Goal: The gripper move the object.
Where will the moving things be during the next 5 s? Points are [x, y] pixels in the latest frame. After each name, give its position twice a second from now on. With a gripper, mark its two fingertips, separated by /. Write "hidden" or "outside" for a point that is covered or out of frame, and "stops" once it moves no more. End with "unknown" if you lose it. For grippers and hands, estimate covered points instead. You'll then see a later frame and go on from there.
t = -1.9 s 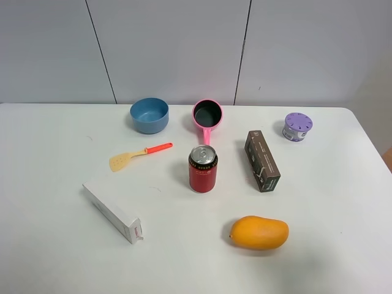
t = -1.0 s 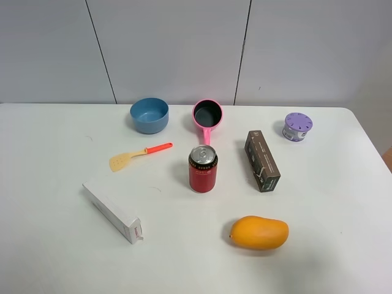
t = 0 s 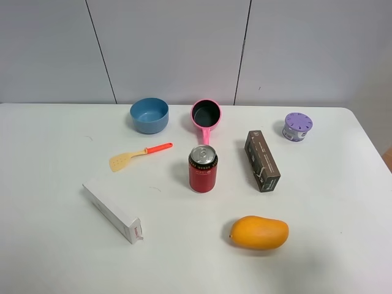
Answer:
black robot gripper: outside outside [66, 117]/[64, 110] [83, 133]/[80, 125] [103, 139]/[99, 131] [119, 143]/[115, 135] [133, 152]/[129, 143] [143, 161]/[138, 152] [144, 164]/[138, 154] [140, 159]/[139, 156] [136, 161]/[134, 158]

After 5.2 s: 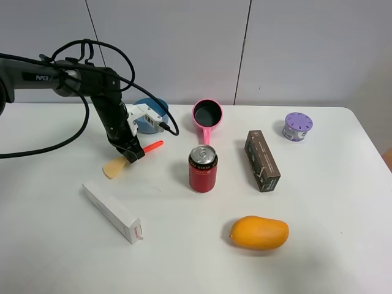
yellow spatula with orange handle: [132, 157] [127, 131] [139, 103] [183, 85] [219, 94] [249, 114] [280, 144] [293, 175] [292, 203] [287, 207] [280, 203]
black robot gripper: [134, 161]/[132, 158] [129, 136]/[127, 133] [141, 111]/[139, 107] [188, 97]/[185, 93] [226, 110]/[222, 104] [258, 130]/[254, 124] [293, 162]/[288, 155] [304, 198]/[300, 191] [291, 232]/[290, 226] [281, 235]/[280, 229] [272, 228]/[272, 222]

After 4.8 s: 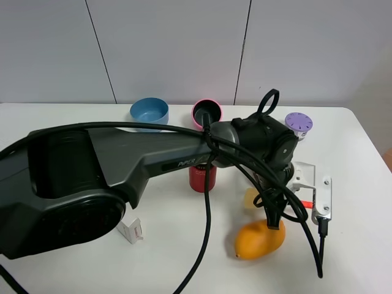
yellow spatula with orange handle: [281, 202] [276, 205] stops
black robot gripper: [273, 228]/[273, 223] [270, 227]/[270, 221] [270, 227]/[271, 217] [276, 225]/[275, 206] [270, 191]/[267, 174] [261, 149]/[255, 137] [253, 107]/[244, 100] [158, 74]/[152, 68] [67, 93]/[64, 86] outside outside

